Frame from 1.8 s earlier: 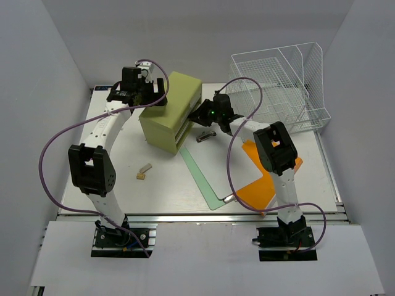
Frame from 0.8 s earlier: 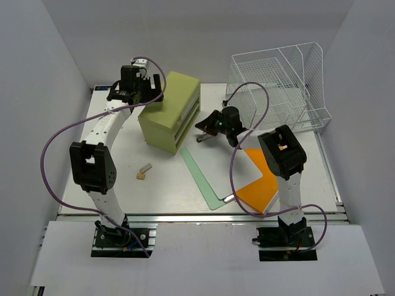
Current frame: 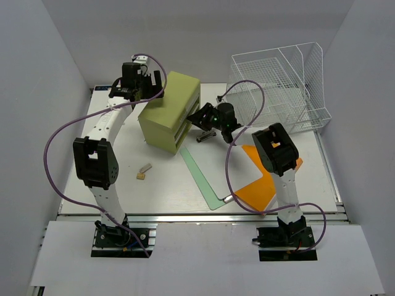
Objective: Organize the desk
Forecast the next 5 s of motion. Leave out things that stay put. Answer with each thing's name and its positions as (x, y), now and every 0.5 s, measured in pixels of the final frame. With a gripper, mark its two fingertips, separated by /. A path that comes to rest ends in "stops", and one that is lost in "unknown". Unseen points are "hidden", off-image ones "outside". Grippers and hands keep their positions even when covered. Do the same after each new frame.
green drawer cabinet: (169, 112) (169, 112) (169, 112) (174, 117) (178, 120) (178, 120) (178, 120) (178, 120) (177, 119) (173, 117) (172, 117)
green drawer: (175, 123) (175, 123) (175, 123) (179, 127) (183, 131) (183, 131) (183, 131) (183, 131) (187, 132) (192, 135) (193, 135)
white clipboard: (223, 162) (223, 162) (223, 162) (226, 164) (231, 167) stops
mint green clipboard: (217, 170) (217, 170) (217, 170) (220, 172) (225, 176) stops
robot's left gripper: (144, 94)/(162, 93) (146, 92)/(164, 92) (148, 92)/(165, 92) (150, 92)/(167, 92) (140, 126)/(156, 126) (134, 75)/(155, 74) (172, 110)/(192, 117) (171, 114)/(190, 123) (172, 114)/(190, 123) (166, 112)/(184, 121) (167, 109)/(187, 117)
robot's right gripper: (188, 118)/(192, 122) (186, 116)/(189, 119) (187, 117)/(188, 119) (193, 125)/(194, 126) (196, 126)/(197, 128) (196, 126)/(197, 128) (196, 126)/(198, 128) (197, 126)/(198, 128) (204, 130)/(205, 131) (208, 136)/(209, 137) (206, 134)/(216, 139)

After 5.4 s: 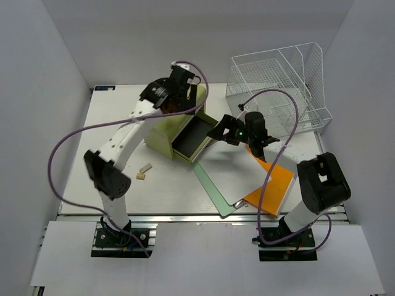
small tan eraser: (141, 176) hidden hidden hidden (147, 179) hidden hidden hidden hidden (203, 138) (203, 138)
robot's left gripper: (165, 107)/(187, 109) (125, 188)/(142, 173) (132, 187)/(146, 174) (134, 181)/(146, 171) (140, 180)/(144, 177) (178, 170)/(183, 169) (211, 150)/(216, 152) (191, 131)/(195, 133) (187, 136)/(203, 142) (156, 180)/(177, 181) (133, 170)/(151, 161)
robot's right gripper: (207, 134)/(219, 138) (207, 147)/(222, 145) (215, 153)/(231, 151) (218, 151)/(235, 149) (221, 147)/(238, 146) (228, 149)/(245, 148) (250, 145)/(270, 149) (255, 149)/(276, 154) (255, 151)/(275, 155) (251, 152)/(271, 155) (246, 154)/(266, 156)

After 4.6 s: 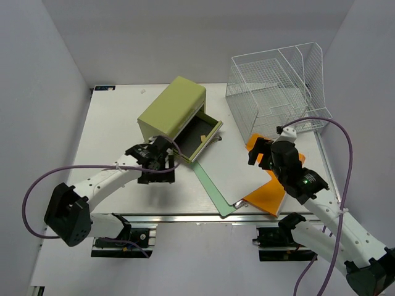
robot's left gripper: (149, 182)/(170, 181) (133, 170)/(151, 161) (135, 173)/(152, 165) (134, 171)/(150, 163) (140, 169)/(151, 165) (157, 175)/(169, 173) (200, 123)/(212, 121) (189, 130)/(207, 126) (199, 115)/(221, 115) (150, 83)/(167, 83) (158, 94)/(169, 96)
robot's right gripper: (250, 152)/(270, 155) (246, 154)/(266, 156) (247, 153)/(267, 156) (248, 152)/(268, 155) (250, 151)/(269, 155) (250, 151)/(270, 154) (251, 150)/(271, 154) (252, 150)/(272, 153) (247, 150)/(266, 152) (225, 154)/(243, 151) (216, 150)/(231, 148)

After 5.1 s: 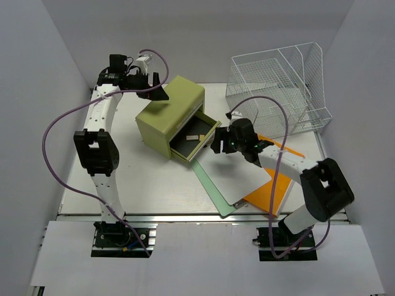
green drawer: (191, 135) (189, 134) (179, 129) (176, 128) stops
robot's left gripper: (158, 95)/(169, 98) (159, 98)/(169, 102) (159, 101)/(168, 104) (158, 100)/(168, 102) (135, 82)/(152, 80) (157, 99)/(177, 96) (215, 142)/(233, 149) (206, 137)/(220, 146) (202, 137)/(212, 145) (207, 139)/(213, 144) (205, 138)/(210, 141)
robot's right gripper: (211, 146)/(224, 144) (205, 144)/(210, 143) (191, 132)/(194, 132) (186, 132)/(190, 132) (193, 120)/(207, 120) (232, 164)/(251, 164) (254, 172)/(272, 179) (251, 174)/(268, 181) stops

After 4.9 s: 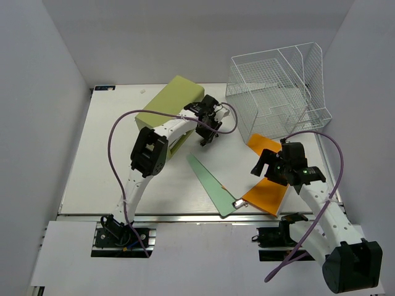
white clipboard: (231, 162) (229, 158) (226, 148) (228, 141) (230, 142) (235, 132) (264, 100) (296, 83) (302, 78) (304, 83) (314, 65)
robot's left gripper: (206, 138)/(210, 141) (205, 126)/(209, 130) (200, 115)/(205, 120) (200, 104)/(205, 110) (204, 104)/(208, 110) (205, 101)/(210, 109) (189, 84)/(208, 104) (187, 86)/(207, 105) (193, 93)/(210, 110) (184, 96)/(202, 113) (178, 99)/(197, 116)
robot's right gripper: (252, 172)/(269, 178) (249, 164)/(265, 165) (243, 117)/(259, 111) (233, 116)/(244, 108) (231, 119)/(237, 112) (233, 117)/(233, 117) (284, 78)/(284, 78) (318, 62)/(318, 62) (321, 56)/(321, 56) (328, 62)/(328, 62) (322, 60)/(322, 60)

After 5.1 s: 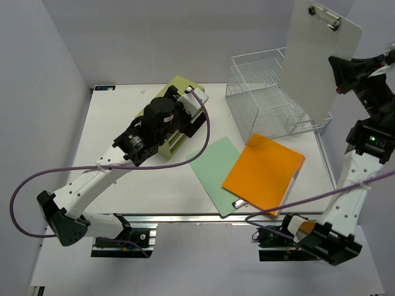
white clipboard: (318, 57) (341, 62) (325, 67) (306, 71) (301, 71) (297, 75) (293, 79) (293, 79) (294, 78) (296, 75) (296, 64)
robot's left gripper: (180, 100)/(199, 117) (182, 104)/(201, 120) (178, 107)/(198, 121) (181, 110)/(201, 122) (185, 110)/(204, 122) (185, 110)/(204, 122) (185, 111)/(204, 122) (188, 113)/(207, 124) (192, 116)/(210, 127) stops
robot's right gripper: (332, 55)/(332, 55) (350, 54)/(350, 54) (335, 60)/(335, 60) (314, 61)/(314, 61) (306, 66)/(306, 66) (300, 70)/(306, 69) (302, 67)/(323, 63) (310, 50)/(334, 42) (291, 52)/(299, 49) (302, 48)/(302, 48) (303, 47)/(303, 47)

